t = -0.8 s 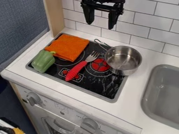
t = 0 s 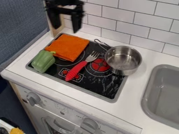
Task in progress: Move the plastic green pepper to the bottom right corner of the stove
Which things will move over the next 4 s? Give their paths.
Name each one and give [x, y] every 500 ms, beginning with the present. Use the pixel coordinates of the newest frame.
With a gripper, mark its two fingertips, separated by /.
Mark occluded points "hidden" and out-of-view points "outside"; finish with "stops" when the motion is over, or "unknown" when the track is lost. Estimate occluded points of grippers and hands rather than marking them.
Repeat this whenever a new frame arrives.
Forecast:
green plastic pepper: [44, 61] [44, 61] [44, 61] [44, 61] [47, 62] [57, 57] [75, 68] [93, 84] [100, 86]
black robot gripper: [56, 29]/[75, 33] [32, 49]/[51, 54] [20, 65]/[39, 69] [32, 65]/[50, 70] [37, 66]/[52, 70] [47, 62]/[63, 66] [64, 72]/[81, 78] [81, 88]/[99, 95] [87, 90]/[106, 97]

